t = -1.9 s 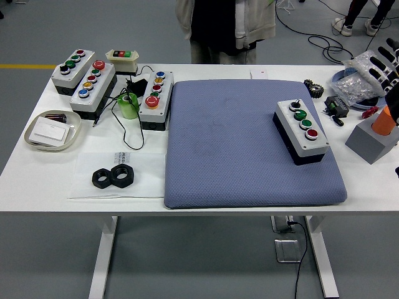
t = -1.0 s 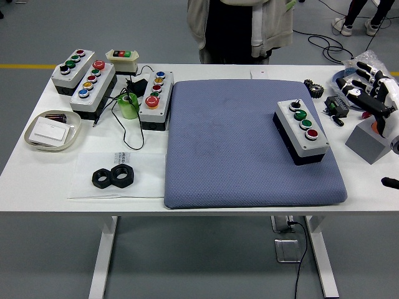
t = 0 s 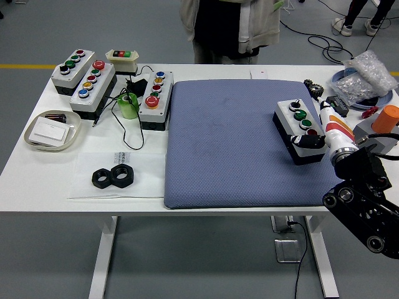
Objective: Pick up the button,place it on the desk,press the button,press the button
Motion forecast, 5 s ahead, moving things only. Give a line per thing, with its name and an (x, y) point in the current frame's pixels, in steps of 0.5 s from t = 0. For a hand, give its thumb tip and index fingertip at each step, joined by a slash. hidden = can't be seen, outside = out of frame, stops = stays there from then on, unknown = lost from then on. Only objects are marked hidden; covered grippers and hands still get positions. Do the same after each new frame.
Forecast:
grey and black button box: (300, 131) (300, 131) (301, 132) (287, 137) (263, 150) (249, 162) stops
white and black robot hand: (289, 138)/(314, 96) (290, 139)/(315, 105) (291, 142)/(314, 113) (281, 149)/(295, 119) (266, 161)/(266, 130) (263, 176)/(249, 140) (269, 175)/(248, 130) (274, 163)/(258, 111) (291, 149)/(279, 110) (295, 150)/(282, 130) (289, 157)/(276, 143)

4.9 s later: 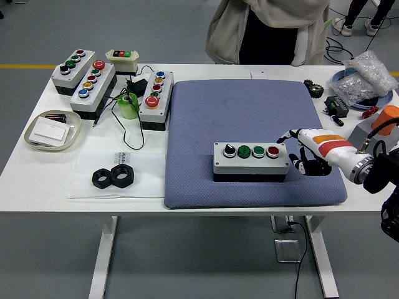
grey and black button box: (251, 162) (251, 162) (250, 162) (250, 162) (251, 163) (252, 163) (252, 163) (252, 162) (252, 162) (252, 162) (262, 149)
white and black robot hand: (290, 156)/(277, 142) (287, 162)/(273, 148) (285, 163)/(271, 149) (275, 162)/(261, 148) (267, 165)/(256, 151) (269, 165)/(258, 151) (271, 166)/(259, 151) (277, 147)/(264, 132) (334, 64)/(342, 41) outside outside
human hand: outside outside outside outside outside outside outside outside (249, 37)/(249, 49) (231, 115)/(238, 128) (250, 119)/(242, 145)

